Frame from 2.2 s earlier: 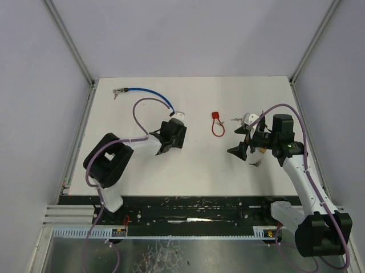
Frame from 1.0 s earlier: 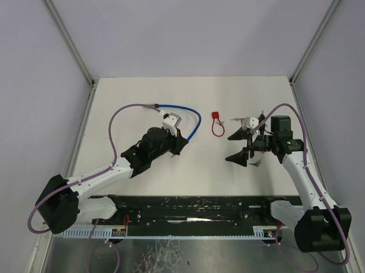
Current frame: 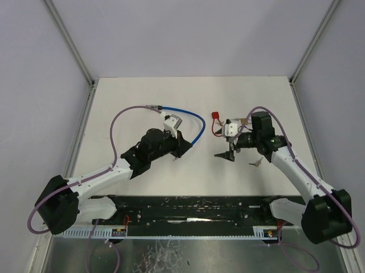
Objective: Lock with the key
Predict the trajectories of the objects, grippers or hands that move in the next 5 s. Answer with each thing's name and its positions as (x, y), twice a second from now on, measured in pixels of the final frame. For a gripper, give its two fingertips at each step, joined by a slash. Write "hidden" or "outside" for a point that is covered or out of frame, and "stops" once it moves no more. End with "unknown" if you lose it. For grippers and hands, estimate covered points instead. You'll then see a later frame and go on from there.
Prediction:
blue cable lock: (187, 119) (187, 121) (187, 124) (190, 122) (193, 122) (196, 122) (200, 122) (199, 130) (200, 135) (202, 140) (202, 143)
silver cable lock keys: (148, 106) (151, 106) (154, 107) (158, 108) (162, 113) (166, 118) (169, 123) (161, 109) (177, 94) (196, 104) (207, 114)
robot's left gripper: (192, 145)/(193, 145) (193, 147)/(194, 147) (192, 143)/(195, 145) (166, 139)/(179, 148) (173, 144)/(180, 142) (187, 142)/(188, 128) (192, 140)/(191, 128) (187, 131)/(187, 130) (189, 110)/(190, 111) (194, 125)/(195, 126) (195, 127)/(196, 129)
robot's right gripper: (215, 154)/(215, 134) (202, 143)/(200, 125) (198, 142)/(198, 142) (201, 127)/(201, 127) (202, 112)/(202, 111) (201, 106)/(201, 105) (204, 114)/(204, 113) (213, 131)/(213, 130) (217, 150)/(217, 149) stops

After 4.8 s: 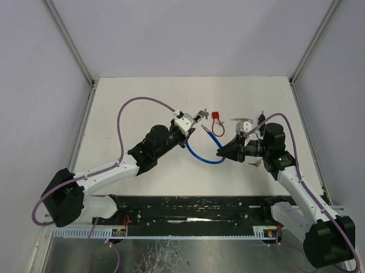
blue cable lock: (202, 143) (203, 143) (202, 145) (202, 147) (203, 148) (204, 150) (205, 153) (207, 154) (207, 152) (207, 150) (208, 149)
silver cable lock keys: (206, 114) (207, 117) (206, 122) (205, 125) (205, 126) (206, 127) (206, 129) (207, 129) (207, 130) (207, 131) (203, 131)
robot's left gripper: (194, 127)/(196, 129) (193, 126)/(194, 128) (188, 131)/(189, 133) (190, 132)/(191, 134) (192, 134)/(193, 135) (193, 136)/(195, 138) (194, 139)/(195, 140) (196, 138)/(197, 140) (195, 137)/(196, 139) (196, 139)/(199, 143) (194, 136)/(198, 143)

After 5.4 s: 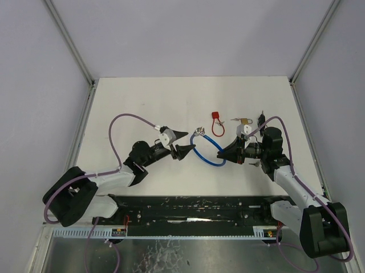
blue cable lock: (208, 148) (208, 148) (208, 148) (206, 147) (203, 149) (201, 154) (201, 154) (201, 155) stops
silver cable lock keys: (200, 130) (201, 130) (201, 130) (202, 124) (202, 125) (196, 124) (195, 124) (201, 130) (207, 139) stops
robot's left gripper: (189, 133)/(195, 144) (189, 131)/(197, 141) (195, 128)/(199, 134) (196, 131)/(197, 132) (187, 128)/(188, 130) (180, 128)/(181, 129) (178, 122)/(179, 124) (183, 135)/(184, 137) (189, 142)/(189, 143) stops
robot's right gripper: (217, 154)/(218, 153) (217, 155)/(217, 154) (217, 155)/(217, 154) (218, 153)/(218, 152) (220, 153)/(220, 150) (220, 156)/(223, 146) (224, 154)/(225, 131) (223, 160)/(221, 136) (212, 151)/(208, 132) (209, 144)/(208, 136) (208, 142)/(207, 139)

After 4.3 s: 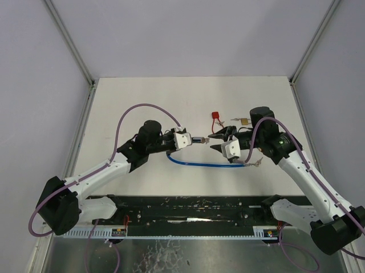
silver cable lock keys: (207, 140) (207, 140) (207, 140) (206, 139) (204, 138) (202, 135) (201, 135) (200, 134) (201, 135) (200, 130) (201, 116)
robot's left gripper: (189, 142)/(189, 144) (189, 142)/(190, 144) (189, 142)/(189, 144) (183, 141)/(184, 142) (186, 140)/(186, 141) (184, 136)/(185, 138) (183, 137)/(184, 138) (183, 137)/(184, 138) (183, 137)/(184, 138) (184, 135)/(184, 136) (184, 119)/(185, 120)
robot's right gripper: (210, 146)/(208, 137) (208, 141)/(207, 137) (207, 140)/(207, 139) (204, 138)/(204, 138) (208, 140)/(209, 134) (220, 155)/(224, 132) (240, 145)/(242, 128) (238, 156)/(235, 148) (234, 168)/(229, 159) (226, 181)/(217, 170) (219, 178)/(208, 170)

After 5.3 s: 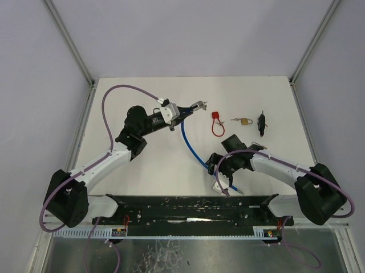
blue cable lock: (200, 151) (197, 143) (197, 138) (199, 134) (203, 131) (204, 130) (200, 137) (198, 140) (199, 141) stops
silver cable lock keys: (204, 105) (207, 98) (211, 91) (217, 85) (219, 83) (205, 93) (198, 117) (199, 125) (204, 127) (206, 129) (206, 131)
robot's left gripper: (192, 109)/(193, 111) (198, 98)/(198, 100) (204, 90)/(205, 92) (210, 86)/(211, 88) (212, 85)/(213, 87) (198, 93)/(199, 95) (191, 124)/(192, 126) (186, 123)/(187, 124) (191, 126)/(192, 128) (191, 127)/(192, 128) (192, 130)/(193, 132)
robot's right gripper: (216, 172)/(206, 165) (209, 165)/(198, 158) (207, 164)/(196, 158) (205, 168)/(193, 163) (198, 166)/(195, 165) (195, 167)/(194, 165) (206, 155)/(206, 154) (206, 158)/(206, 156) stops

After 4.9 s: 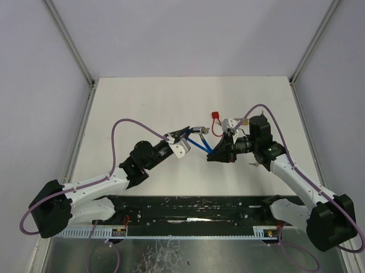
blue cable lock: (200, 142) (202, 144) (206, 148) (208, 147) (210, 146) (212, 147) stops
silver cable lock keys: (206, 130) (206, 132) (213, 139) (216, 137) (216, 132) (216, 131) (217, 133) stops
robot's left gripper: (192, 129)/(193, 130) (193, 131)/(193, 133) (196, 135)/(197, 137) (196, 135)/(197, 137) (196, 133)/(196, 134) (197, 134)/(198, 135) stops
robot's right gripper: (207, 158)/(207, 156) (209, 157)/(209, 156) (210, 160)/(210, 159) (210, 158)/(211, 156) (213, 154)/(213, 152) (214, 153)/(215, 150) (215, 154)/(217, 146) (222, 155)/(224, 141) (227, 147)/(231, 133) (220, 135)/(226, 129) (218, 135)/(222, 130)

